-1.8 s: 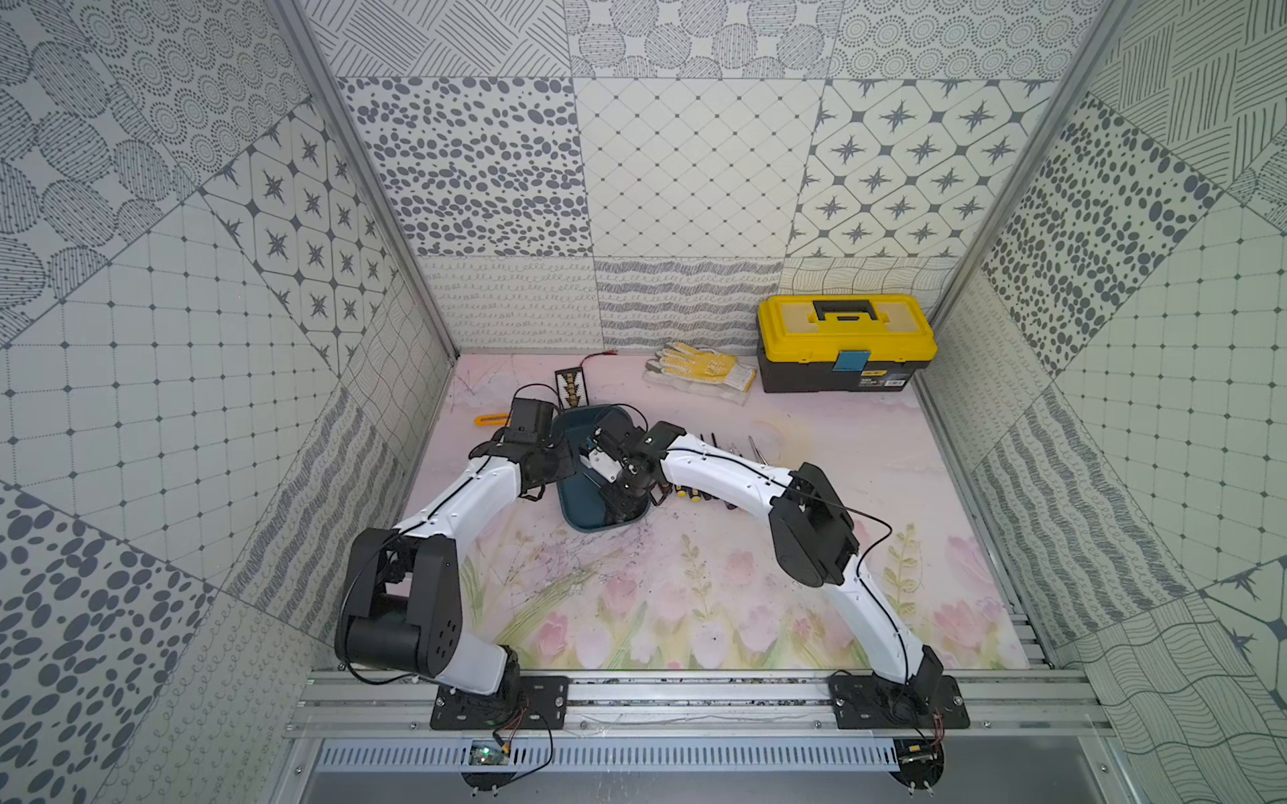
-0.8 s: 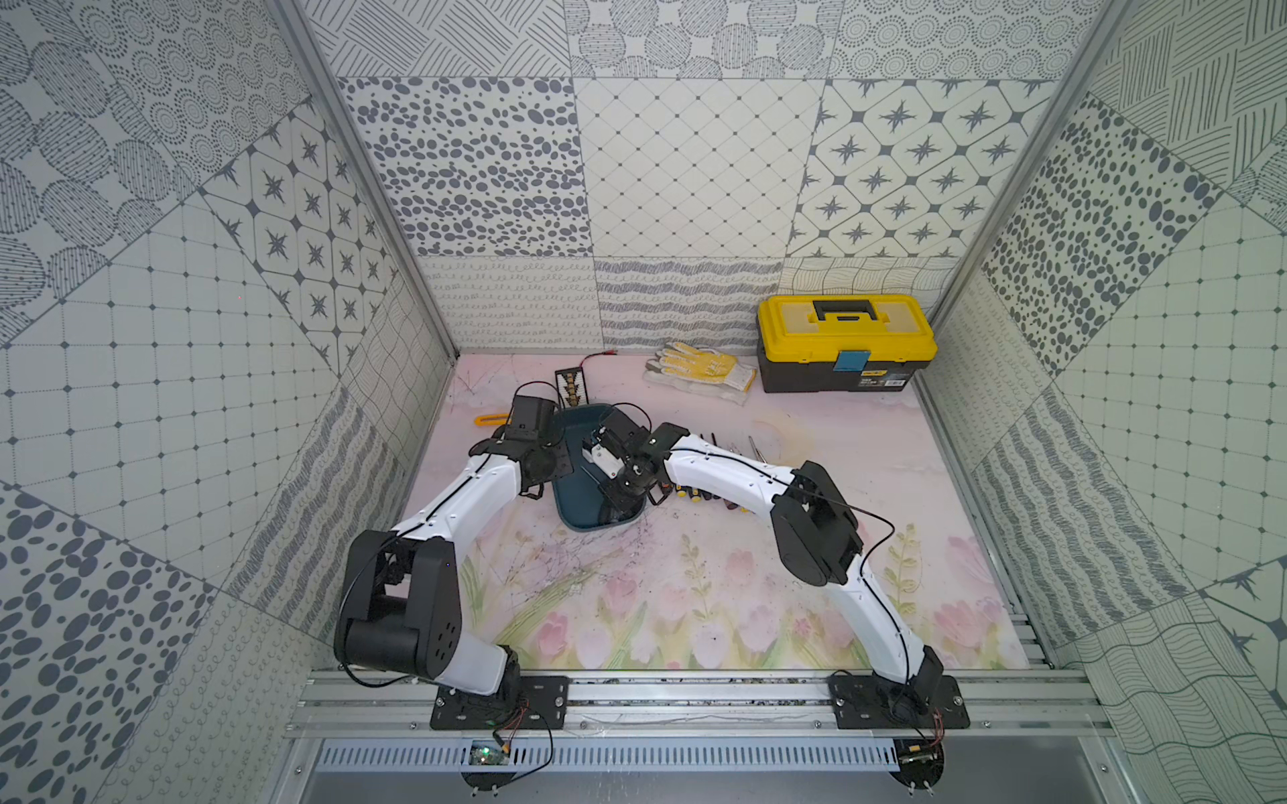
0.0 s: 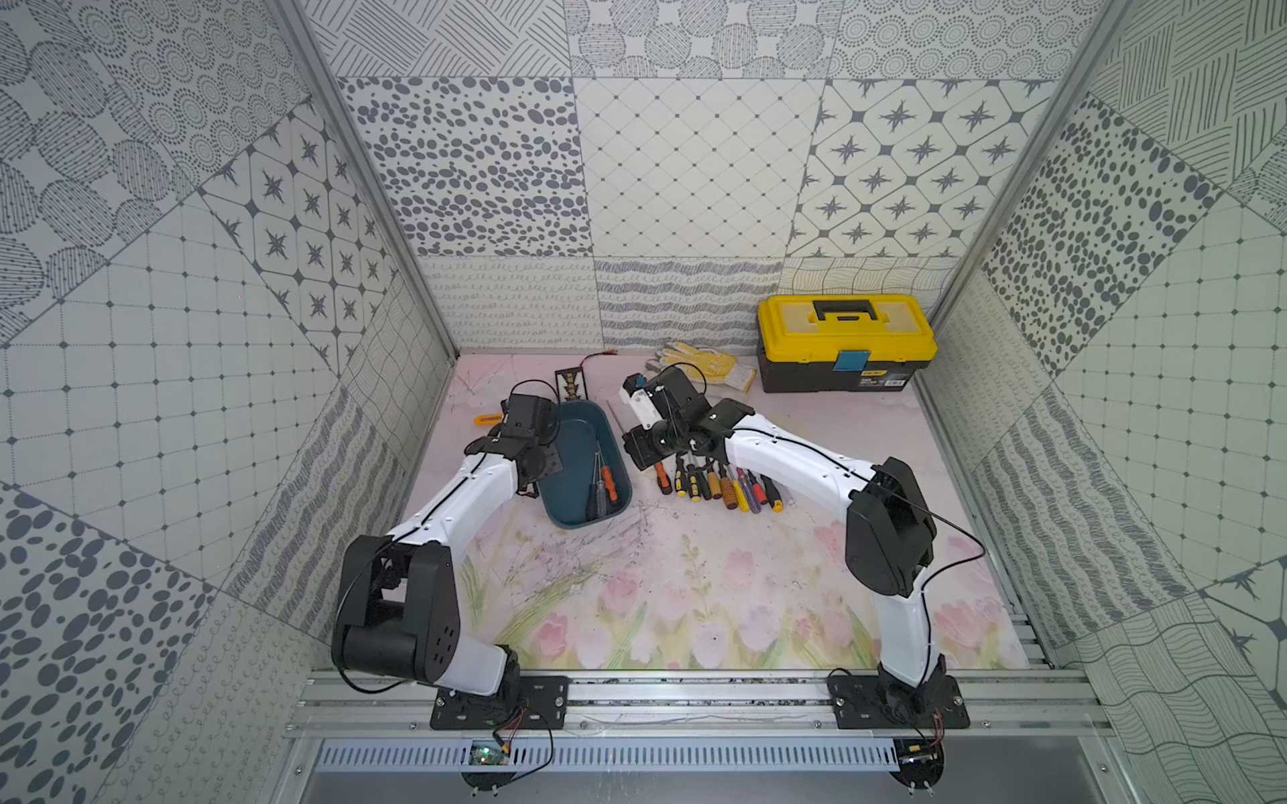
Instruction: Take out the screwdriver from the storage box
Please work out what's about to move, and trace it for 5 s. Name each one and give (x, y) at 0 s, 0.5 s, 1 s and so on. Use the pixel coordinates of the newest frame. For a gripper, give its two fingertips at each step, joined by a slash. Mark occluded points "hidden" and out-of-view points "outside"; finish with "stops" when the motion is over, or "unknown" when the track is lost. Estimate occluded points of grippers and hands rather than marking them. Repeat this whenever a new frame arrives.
black-handled screwdriver: (623, 430) (635, 444) (643, 456) (647, 464) stops
robot's right gripper: (628, 448)/(634, 445) (643, 447)/(650, 446) (640, 461)/(646, 460) (643, 470)/(650, 469) (651, 466)/(658, 465) (653, 465)/(659, 465) (656, 468)/(662, 467) (652, 472)/(663, 470) (646, 472)/(663, 469) (632, 446)/(650, 441) (600, 471)/(619, 463)

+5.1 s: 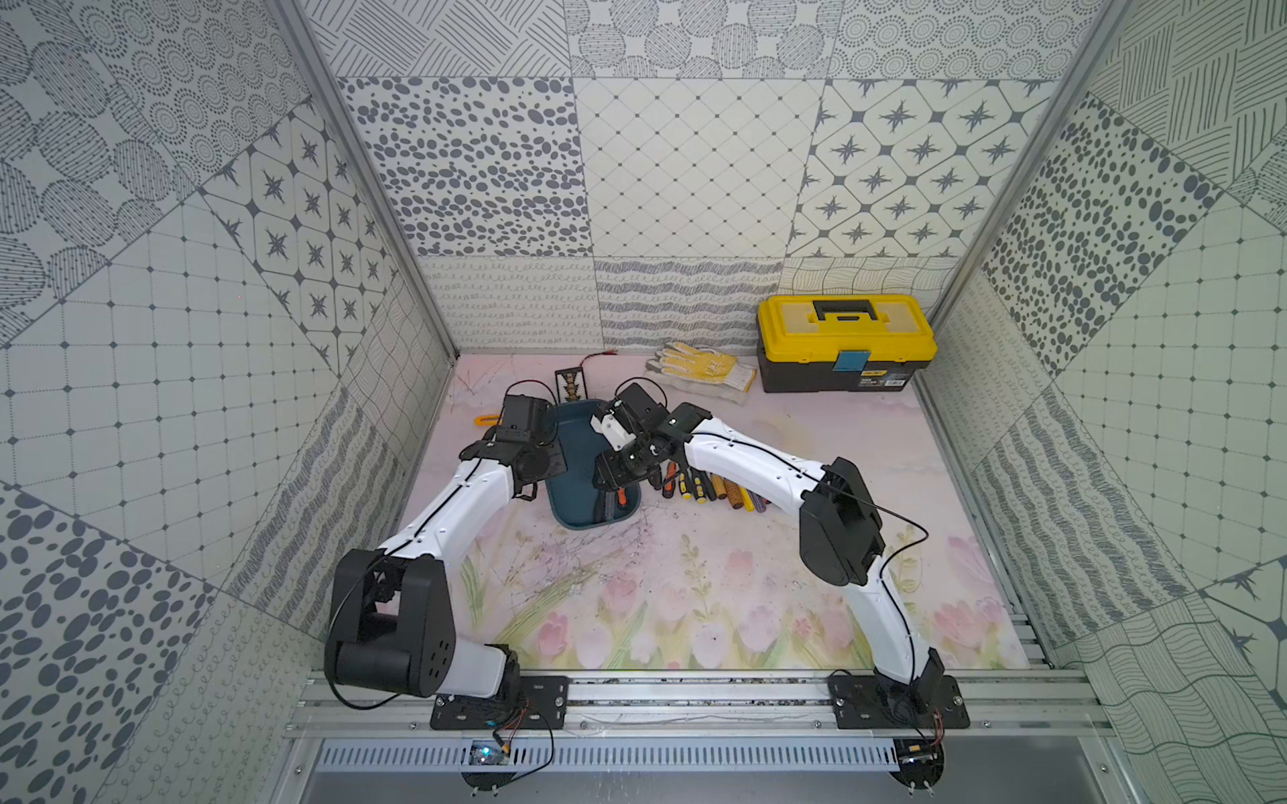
black-handled screwdriver: (601, 488) (601, 491) (601, 492) (599, 492) (602, 477) (604, 463) (619, 440) (633, 445) (642, 461) stops
robot's right gripper: (596, 484)/(614, 477) (587, 498)/(605, 493) (592, 504)/(610, 499) (587, 510)/(603, 506) (595, 509)/(603, 507) (598, 487)/(606, 485) (613, 443)/(621, 441) (630, 451)/(638, 449) (638, 470)/(645, 468) stops

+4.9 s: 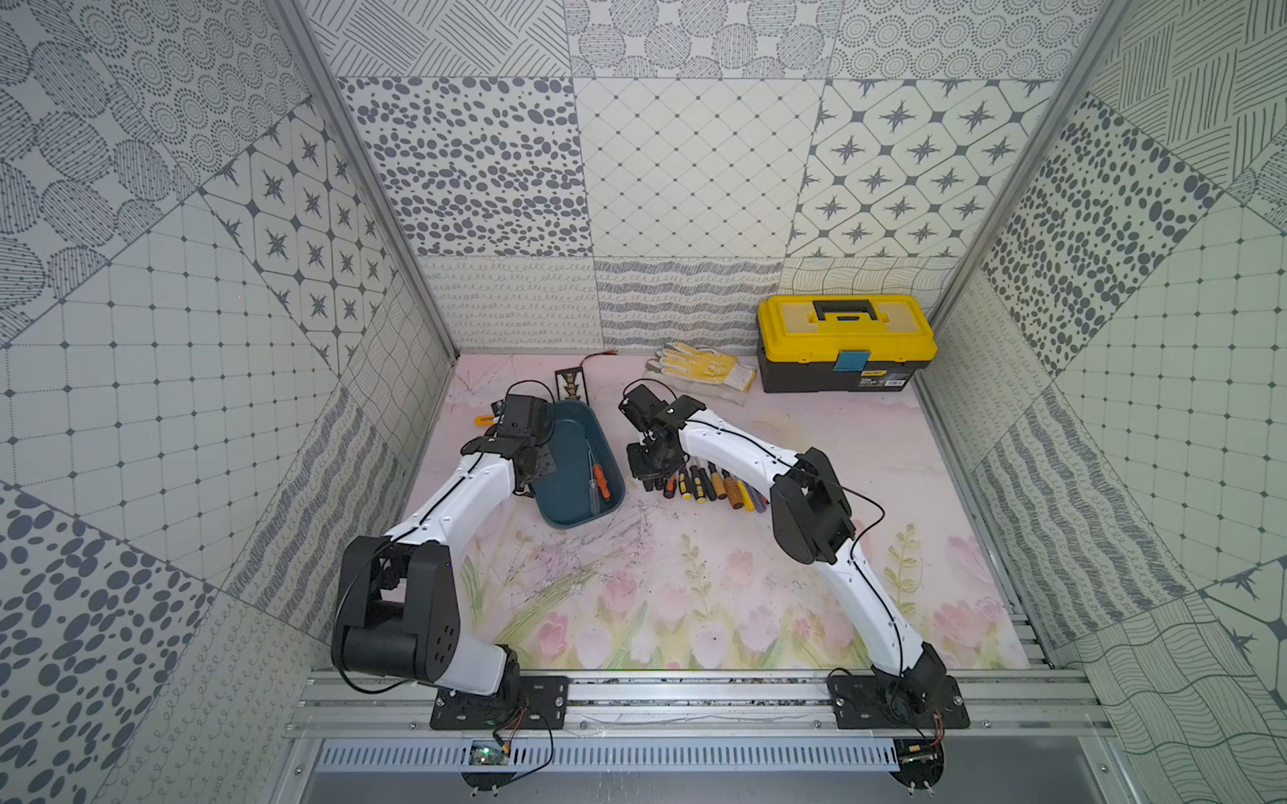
robot's right gripper: (643, 473)/(651, 472) (642, 475)/(651, 474) (640, 476)/(653, 474) (638, 475)/(650, 473) (626, 445)/(644, 441) (600, 461)/(619, 454) (588, 485)/(607, 477) (587, 500)/(605, 492) (586, 506)/(605, 498) (584, 510)/(601, 502) (590, 510)/(596, 508)

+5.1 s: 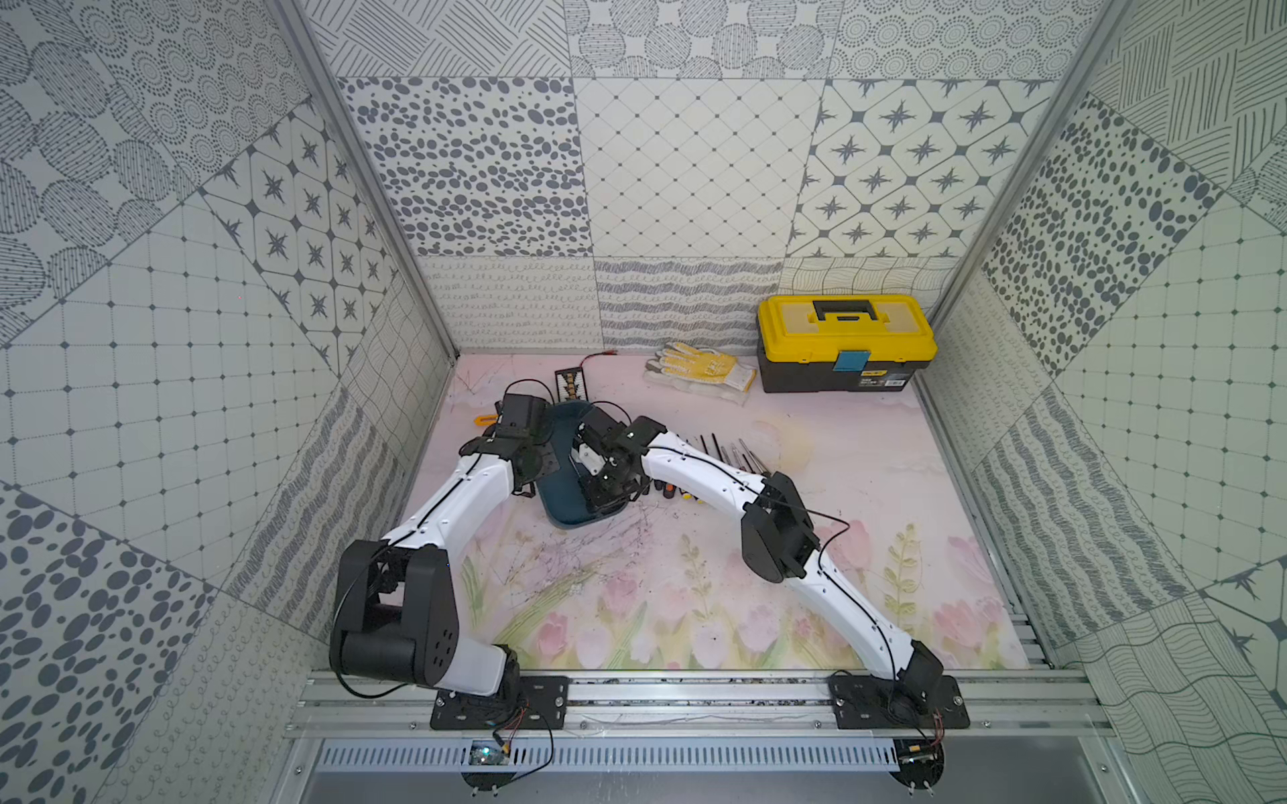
thin dark screwdriver: (591, 482) (591, 474) (593, 457) (621, 435) (636, 418) (629, 446) (636, 460) (640, 462) stops
robot's right gripper: (590, 510)/(596, 507) (592, 508)/(598, 505) (586, 479)/(592, 476) (607, 454)/(613, 451) (629, 437)/(636, 436) (630, 461)/(637, 460) (630, 476)/(636, 475) (634, 479)/(640, 478) (633, 480)/(640, 479) (631, 482)/(643, 480) (630, 471)/(643, 469)

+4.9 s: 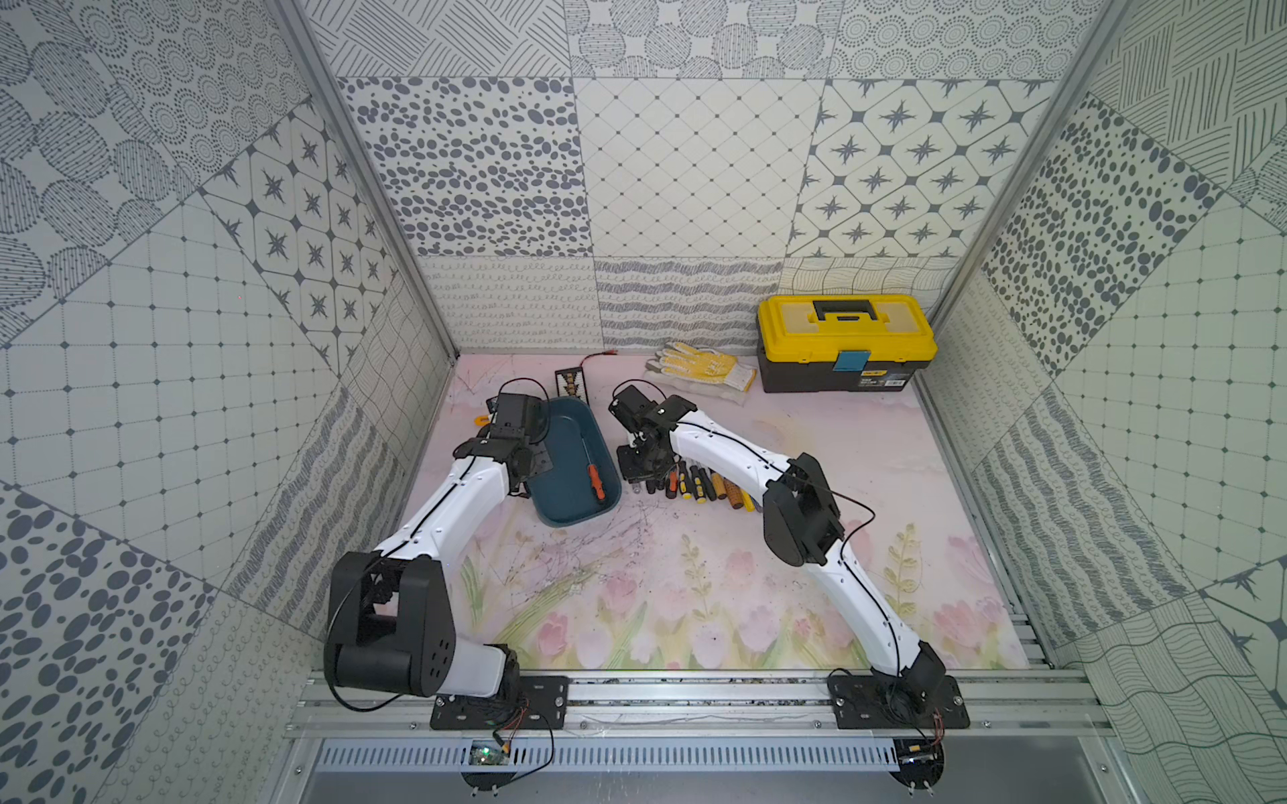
orange-handled screwdriver: (593, 472) (594, 472) (598, 473) (599, 474) (601, 476) (601, 478) (603, 480) (605, 469) (608, 452) (615, 445) (621, 445)
robot's right gripper: (631, 477)/(643, 474) (620, 454)/(642, 448) (596, 457)/(621, 447) (578, 470)/(602, 460) (588, 486)/(611, 476) (586, 493)/(607, 485) (595, 491)/(601, 489) (597, 480)/(603, 477) (604, 446)/(610, 442) (614, 437)/(621, 434) (610, 464)/(617, 462)

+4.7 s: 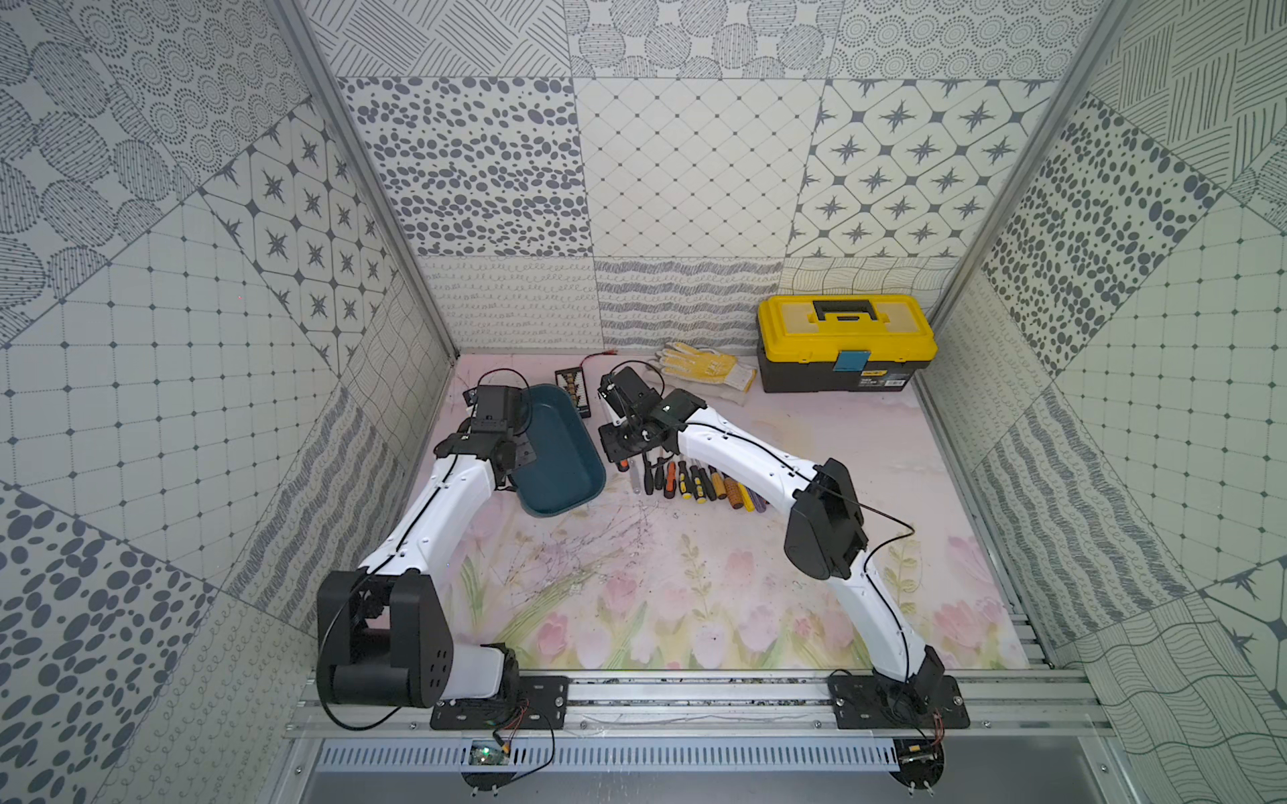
teal storage box: (555, 450) (555, 451) (555, 452) (556, 449) (557, 440) (561, 444) (564, 451) (569, 447) (579, 448) stops
robot's left gripper: (499, 454)/(502, 453) (494, 456)/(498, 454) (496, 457)/(499, 455) (498, 457)/(502, 456) (502, 445)/(505, 443) (505, 447)/(509, 446) (512, 449)/(516, 448) (527, 437)/(531, 437) (544, 438)/(548, 438) (545, 431)/(556, 431) (517, 385)/(564, 386)
robot's right gripper: (610, 445)/(618, 442) (607, 465)/(614, 463) (617, 461)/(624, 460) (628, 460)/(635, 459) (628, 466)/(640, 464) (625, 467)/(641, 464) (623, 456)/(642, 452) (656, 412)/(693, 405) (725, 404)/(772, 403) (741, 407)/(788, 408) (748, 406)/(796, 406)

